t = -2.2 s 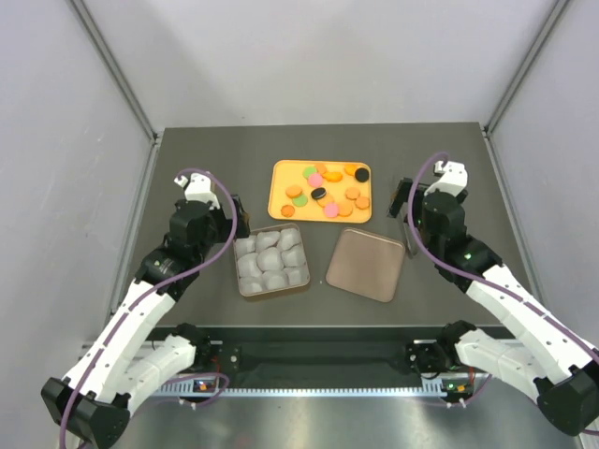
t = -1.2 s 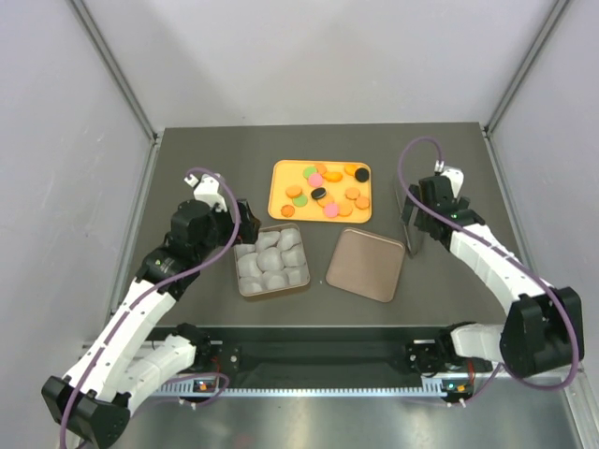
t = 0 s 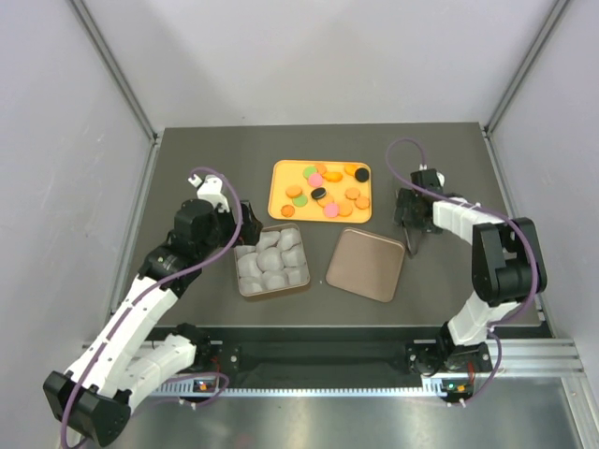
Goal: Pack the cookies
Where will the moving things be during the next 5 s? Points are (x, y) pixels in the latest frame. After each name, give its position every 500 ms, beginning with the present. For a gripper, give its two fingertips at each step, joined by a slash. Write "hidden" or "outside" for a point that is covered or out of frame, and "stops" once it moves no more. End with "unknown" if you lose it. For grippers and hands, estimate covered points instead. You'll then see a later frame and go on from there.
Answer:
metal tongs: (415, 222) (413, 220) (401, 212) (386, 202) (360, 201) (343, 210) (338, 216) (335, 217) (335, 220) (339, 219) (343, 218)
robot's right gripper: (400, 224)/(427, 230) (403, 224)/(423, 228) (409, 199)/(428, 202) (393, 198)/(410, 198) (351, 208)/(364, 205) (342, 218)/(356, 214) (339, 229)/(352, 223) (340, 228)/(352, 221) (339, 230)/(351, 224) (342, 228)/(354, 222) (344, 230)/(354, 224)

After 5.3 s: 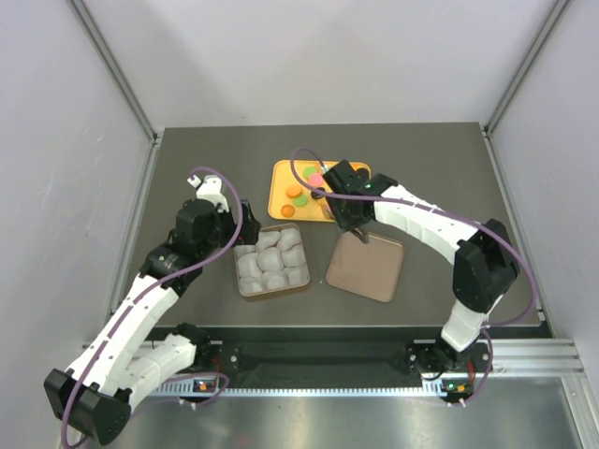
metal tongs: (345, 218) (348, 211) (332, 213) (292, 233) (271, 248) (268, 252) (268, 253) (268, 253) (274, 245) (303, 228) (360, 224)
pink round cookie: (330, 208) (332, 199) (314, 197) (269, 218) (248, 234) (246, 239) (246, 242) stops
robot's left gripper: (226, 225)/(259, 224) (226, 225)/(259, 224) (216, 221)/(250, 218) (200, 202)/(236, 194) (195, 200)/(232, 192) (195, 200)/(232, 192) (196, 201)/(233, 193) (197, 201)/(233, 194) (197, 201)/(234, 194) (201, 201)/(237, 194) (203, 203)/(239, 196)
robot's right gripper: (345, 227)/(355, 223) (348, 217)/(358, 213) (337, 213)/(346, 210) (286, 235)/(295, 229) (270, 254)/(278, 248) (270, 258)/(278, 252) (271, 260)/(279, 254) (269, 259)/(280, 252) (269, 259)/(281, 252) (305, 225)/(319, 219) (360, 234)/(374, 231)

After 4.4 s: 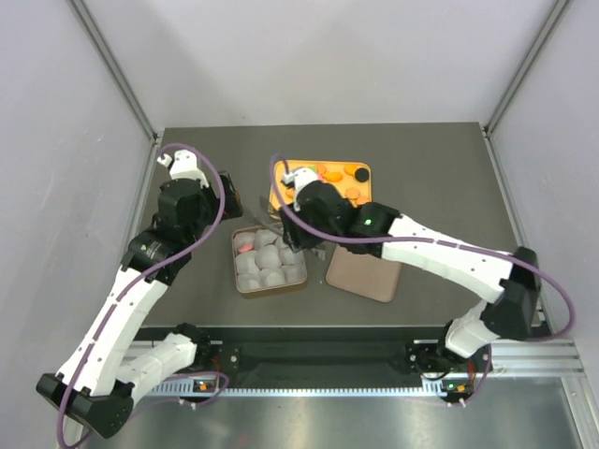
metal tongs: (285, 229) (357, 223) (367, 230) (367, 231) (365, 232) (364, 230) (366, 227) (367, 224) (365, 219) (344, 220) (300, 242)
orange round cookie: hidden (349, 208) (349, 208) (349, 208) (349, 208) (350, 207) (351, 207) (353, 206) (350, 200) (324, 200) (274, 224)
robot's left gripper: (200, 201)/(237, 194) (203, 202)/(239, 195) (204, 204)/(240, 197) (204, 204)/(240, 197) (204, 202)/(240, 196) (203, 202)/(239, 195) (204, 202)/(240, 196) (205, 204)/(240, 197) (205, 205)/(241, 199) (207, 207)/(242, 200) (208, 210)/(243, 204)
robot's right gripper: (286, 238)/(299, 231) (355, 229)/(369, 226) (367, 236)/(380, 234) (366, 236)/(379, 234) (365, 238)/(378, 235) (363, 234)/(376, 232) (364, 233)/(375, 231) (367, 230)/(377, 228) (366, 225)/(376, 223) (352, 222)/(361, 220) (300, 247)/(309, 242)

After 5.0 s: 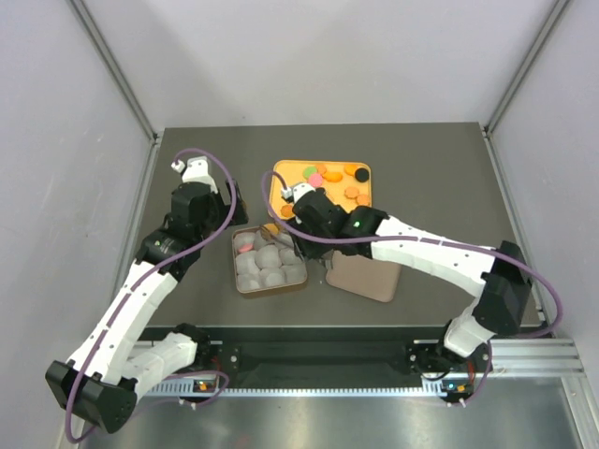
metal tongs: (297, 245) (290, 248) (288, 249) (287, 250) (286, 250) (286, 248) (300, 235) (353, 217) (371, 211) stops
orange round cookie: (271, 228) (267, 232) (267, 234) (268, 236) (268, 238) (268, 239) stops
robot's right gripper: (298, 251)/(307, 246) (291, 253)/(300, 248) (291, 254)/(300, 249) (291, 256)/(300, 251) (289, 257)/(301, 250) (287, 255)/(300, 247) (294, 245)/(307, 237) (359, 220)/(374, 217) (370, 222)/(383, 219) stops

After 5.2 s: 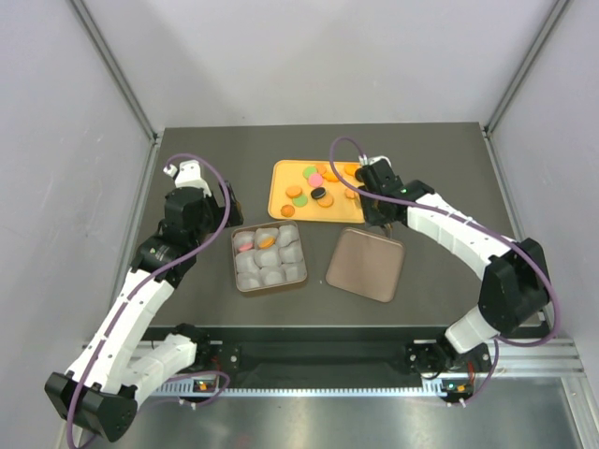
metal tongs: (373, 211) (372, 211) (371, 213) (370, 213) (364, 215) (331, 225) (310, 242) (307, 247) (308, 246) (326, 219) (359, 209)
orange round cookie: hidden hidden hidden (361, 201) (353, 200) (311, 207) (288, 225) (286, 231) (283, 241) stops
robot's right gripper: (372, 219)/(385, 216) (371, 220)/(384, 217) (370, 223)/(381, 220) (371, 221)/(381, 219) (369, 219)/(379, 217) (335, 229)/(344, 224) (311, 248)/(319, 242) (308, 255)/(318, 248) (306, 254)/(318, 245) (332, 218)/(346, 212) (358, 219)/(373, 215)

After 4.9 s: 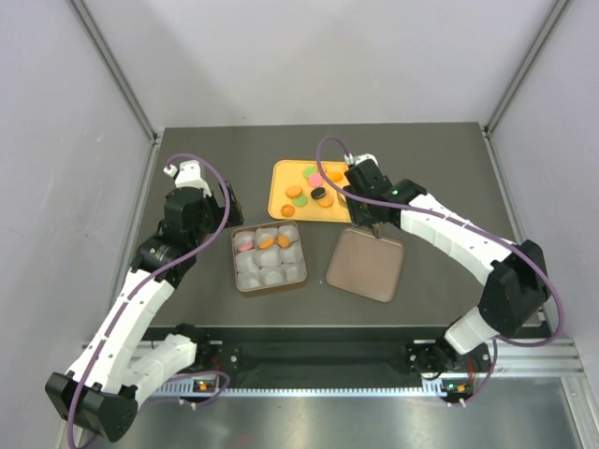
metal tongs: (358, 210) (360, 209) (361, 210) (362, 211) (363, 210) (347, 219) (324, 232) (301, 246) (281, 264) (275, 269) (274, 269)
orange round cookie: hidden hidden (351, 192) (351, 192) (352, 190) (330, 200) (301, 212) (271, 228) (252, 250) (247, 256) (246, 258)
robot's right gripper: (358, 219)/(373, 215) (361, 218)/(375, 214) (359, 219)/(372, 216) (361, 219)/(373, 216) (362, 216)/(373, 214) (364, 207)/(374, 206) (351, 209)/(361, 206) (300, 254)/(308, 248) (283, 270)/(291, 263) (277, 275)/(285, 268) (276, 277)/(286, 269)

